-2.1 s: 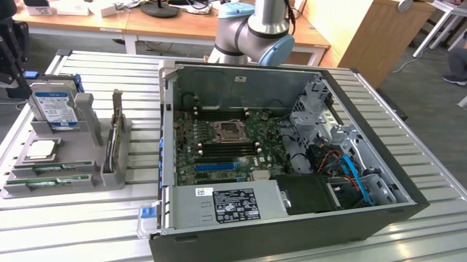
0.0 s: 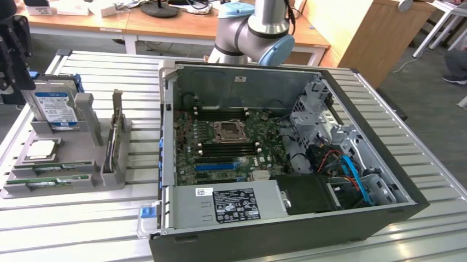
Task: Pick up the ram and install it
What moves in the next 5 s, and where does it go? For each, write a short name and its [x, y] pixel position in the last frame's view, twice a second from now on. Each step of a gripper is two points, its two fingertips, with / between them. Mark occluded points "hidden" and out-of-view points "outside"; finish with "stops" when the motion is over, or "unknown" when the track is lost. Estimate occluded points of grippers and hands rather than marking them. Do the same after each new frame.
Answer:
black robot gripper: [1, 92]/[12, 103] [1, 93]/[13, 103] [1, 94]/[14, 105] [1, 98]/[17, 108] [2, 100]/[18, 109] [2, 102]/[20, 111] [3, 103]/[20, 114] [3, 105]/[21, 115] [4, 107]/[23, 117] [4, 109]/[24, 118] [5, 111]/[25, 120]

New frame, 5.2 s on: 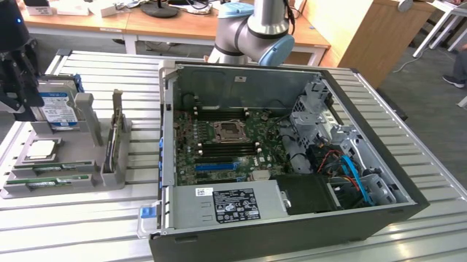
black robot gripper: [5, 111]/[26, 120] [6, 113]/[26, 121] [7, 114]/[27, 123] [8, 116]/[28, 124] [8, 117]/[29, 126] [9, 120]/[30, 128] [11, 122]/[32, 130] [12, 124]/[33, 133] [13, 126]/[34, 134] [14, 128]/[36, 136] [15, 130]/[36, 138]

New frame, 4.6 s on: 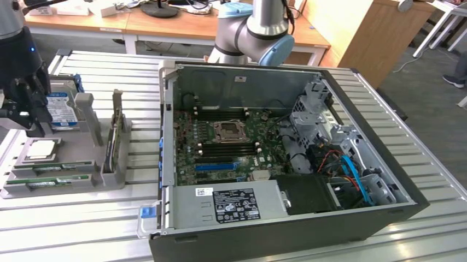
black robot gripper: [15, 129]/[36, 136] [16, 131]/[37, 138] [17, 133]/[38, 140] [18, 135]/[39, 141] [19, 137]/[40, 143] [20, 139]/[41, 145] [22, 141]/[42, 146] [23, 143]/[44, 149] [23, 143]/[44, 149] [23, 145]/[43, 150] [22, 147]/[43, 152]

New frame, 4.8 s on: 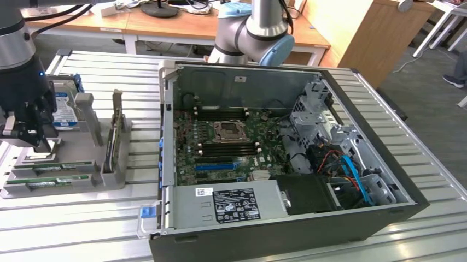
black robot gripper: [23, 146]/[43, 151] [21, 149]/[42, 154] [20, 150]/[40, 155] [19, 152]/[39, 157] [19, 154]/[39, 159] [19, 155]/[39, 160] [19, 156]/[39, 161] [20, 156]/[39, 162] [21, 159]/[41, 164] [23, 162]/[42, 165] [25, 164]/[44, 167]

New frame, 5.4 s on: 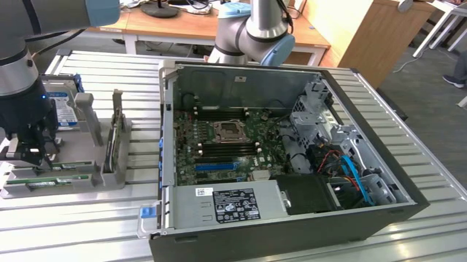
black robot gripper: [26, 166]/[45, 169] [28, 169]/[47, 171] [30, 171]/[48, 173] [31, 173]/[49, 175] [32, 174]/[50, 176] [34, 175]/[51, 176] [35, 176]/[52, 177] [36, 177]/[53, 178] [37, 179]/[54, 179] [38, 180]/[55, 180] [40, 182]/[57, 181]

